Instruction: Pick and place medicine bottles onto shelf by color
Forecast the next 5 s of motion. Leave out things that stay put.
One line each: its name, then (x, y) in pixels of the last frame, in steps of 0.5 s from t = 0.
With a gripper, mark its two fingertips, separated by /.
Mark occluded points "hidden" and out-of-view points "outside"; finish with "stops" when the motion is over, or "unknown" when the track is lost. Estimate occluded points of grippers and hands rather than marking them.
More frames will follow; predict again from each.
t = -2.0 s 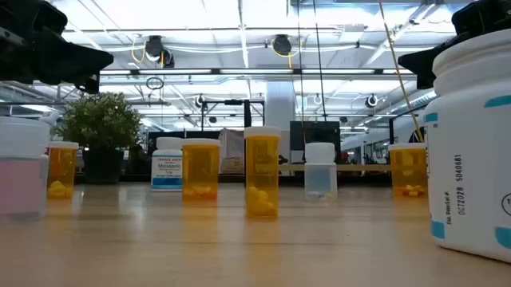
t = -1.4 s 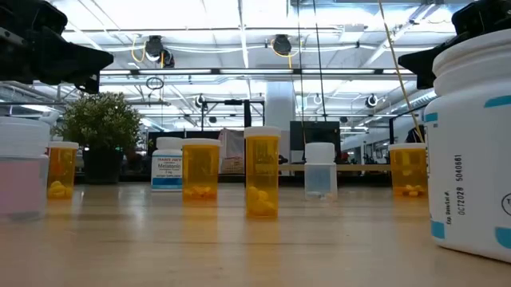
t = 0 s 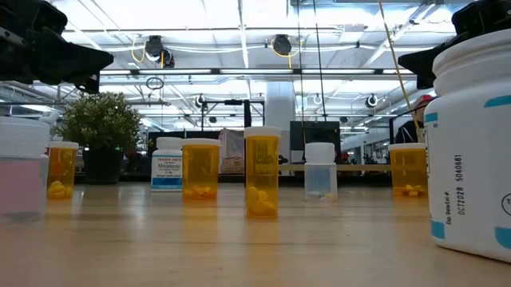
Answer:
robot's left gripper: (112, 59)/(109, 57) (112, 59)/(109, 57) (112, 59)/(109, 57) (112, 59)/(109, 57) (112, 59)/(109, 57) (112, 59)/(109, 57) (112, 59)/(109, 57) (112, 59)/(109, 57) (112, 60)/(110, 58) (121, 44)/(119, 42) outside
robot's right gripper: (403, 63)/(402, 63) (403, 63)/(402, 63) (403, 63)/(402, 63) (403, 63)/(402, 63) (403, 63)/(402, 63) (403, 62)/(402, 63) (405, 32)/(403, 33) outside outside outside outside

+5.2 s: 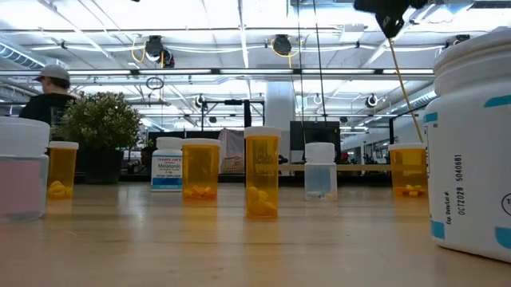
robot's left gripper: outside (191, 6)/(190, 4) (197, 19)/(196, 17) (197, 19)/(196, 17) (197, 19)/(196, 18) (197, 19)/(196, 18) (199, 16)/(198, 15) (200, 14)/(199, 13) stops
robot's right gripper: (355, 7)/(355, 9) (360, 61)/(360, 62) (378, 65)/(376, 68) (386, 98)/(379, 107) (395, 109)/(385, 119) (389, 106)/(381, 118) (410, 106)/(395, 117) (419, 139)/(401, 143) (414, 149)/(399, 156) (408, 149)/(394, 156) (405, 156)/(391, 158)

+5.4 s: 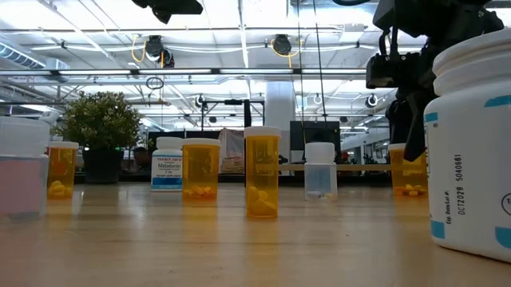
amber pill bottle with white cap: (409, 171) (409, 171) (409, 171) (409, 171) (408, 171) (406, 171) (406, 171) (406, 171) (406, 171) (405, 167) (394, 158)
robot's right gripper: (409, 158)/(395, 160) (409, 158)/(395, 160) (410, 153)/(397, 156) (410, 153)/(397, 156) (408, 154)/(399, 155) (385, 131)/(380, 136) (396, 132)/(389, 137) (406, 148)/(394, 149) (406, 153)/(397, 153) (404, 149)/(395, 151) (395, 139)/(388, 143)

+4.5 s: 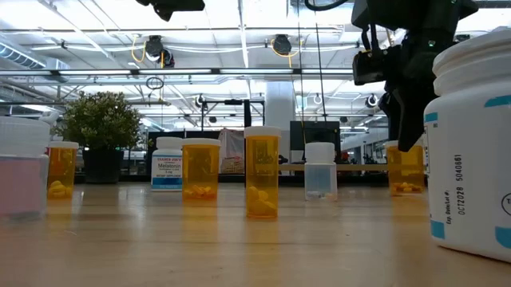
amber pill bottle with white cap: (405, 167) (394, 158) (378, 139) (362, 120) (357, 110) (357, 111) (363, 129) (365, 141) (367, 147) (367, 148) (369, 152)
robot's right gripper: (404, 149)/(395, 151) (395, 139)/(388, 143) (352, 85)/(349, 93) (343, 92)/(345, 95) (354, 100)/(356, 101) (350, 97)/(353, 97) (358, 124)/(362, 125) (363, 137)/(366, 137) (362, 139)/(364, 139) (362, 139)/(365, 139) (366, 147)/(368, 146)

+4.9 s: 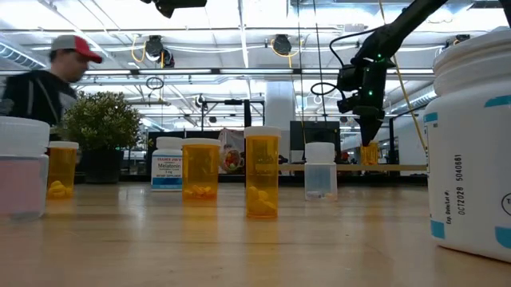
robot's left gripper: (206, 4)/(205, 2) (206, 3)/(205, 2) (206, 3)/(205, 2) (206, 3)/(205, 2) (206, 3)/(205, 2) outside (180, 73)/(165, 61) (191, 107)/(185, 103) (205, 111)/(207, 115) (187, 138)/(184, 145) (196, 157)/(196, 161)
robot's right gripper: (366, 146)/(368, 146) (367, 148)/(370, 147) (359, 126)/(362, 124) (342, 77)/(345, 80) (347, 67)/(344, 74) (346, 76)/(339, 83) (359, 86)/(352, 93) stops

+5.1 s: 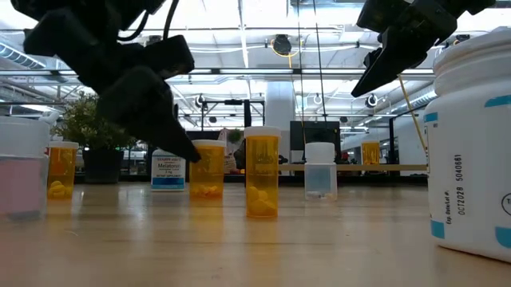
amber pill bottle with white cap: (207, 170) (209, 170) (214, 170) (216, 170) (216, 170) (216, 170) (216, 170) (216, 170) (215, 170) (212, 146) (211, 119)
robot's left gripper: (199, 155)/(200, 159) (206, 159)/(207, 163) (211, 181)/(211, 189) (214, 185)/(214, 194) (210, 191)/(210, 198) (212, 188)/(209, 195) (215, 191)/(212, 197) (223, 201)/(221, 207) (222, 201)/(220, 206) (223, 160)/(221, 162) (219, 139)/(218, 142)
robot's right gripper: (363, 87)/(355, 94) (363, 87)/(355, 94) (363, 86)/(355, 94) (363, 86)/(355, 94) (363, 86)/(355, 94) (360, 83)/(352, 91) (358, 82)/(351, 90) (358, 81)/(350, 89) (355, 78)/(348, 87) (315, 59)/(314, 72) (265, 80)/(267, 85)

